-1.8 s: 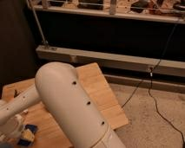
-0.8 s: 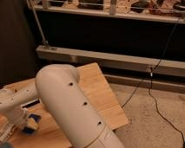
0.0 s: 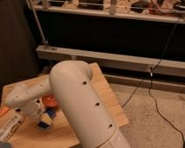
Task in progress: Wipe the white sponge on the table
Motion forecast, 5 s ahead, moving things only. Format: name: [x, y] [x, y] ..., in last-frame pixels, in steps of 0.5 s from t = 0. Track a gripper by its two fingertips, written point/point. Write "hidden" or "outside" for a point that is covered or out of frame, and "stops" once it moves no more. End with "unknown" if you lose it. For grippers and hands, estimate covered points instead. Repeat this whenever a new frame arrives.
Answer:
blue and white sponge: [47, 119] [52, 122] [57, 125] [51, 132] [45, 138] [39, 142] [32, 141] [29, 138] [32, 133] [35, 127] [45, 123]
robot's right gripper: [48, 125]/[40, 124] [56, 124]/[51, 123] [54, 131]/[50, 130] [51, 141]/[46, 141] outside outside outside [24, 146]/[19, 146] [27, 140]/[22, 140] [31, 133]/[27, 133] [38, 127]/[34, 127]

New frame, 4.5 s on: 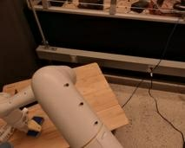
blue and white sponge: [35, 127] [45, 123] [56, 119] [61, 123] [50, 138] [38, 145] [30, 145] [28, 138] [28, 127] [38, 117] [55, 113]
white toothpaste tube: [11, 127] [11, 127] [11, 127] [11, 127] [11, 127] [11, 127] [11, 127] [11, 127] [9, 125] [8, 123] [8, 123]
robot's right gripper: [31, 133]/[27, 133] [38, 127]/[34, 127] [52, 121]/[48, 121] [59, 128]/[56, 127] outside/[39, 146] outside outside [22, 146]/[16, 146] [23, 132]/[18, 133] [36, 122]/[32, 122] [53, 119]/[49, 118]

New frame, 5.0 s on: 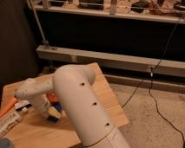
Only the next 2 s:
blue and white sponge: [55, 113] [59, 119] [57, 125] [47, 132] [37, 138]
robot's right gripper: [53, 119]/[49, 118] [58, 123]/[55, 123] [55, 135]/[51, 134] outside outside

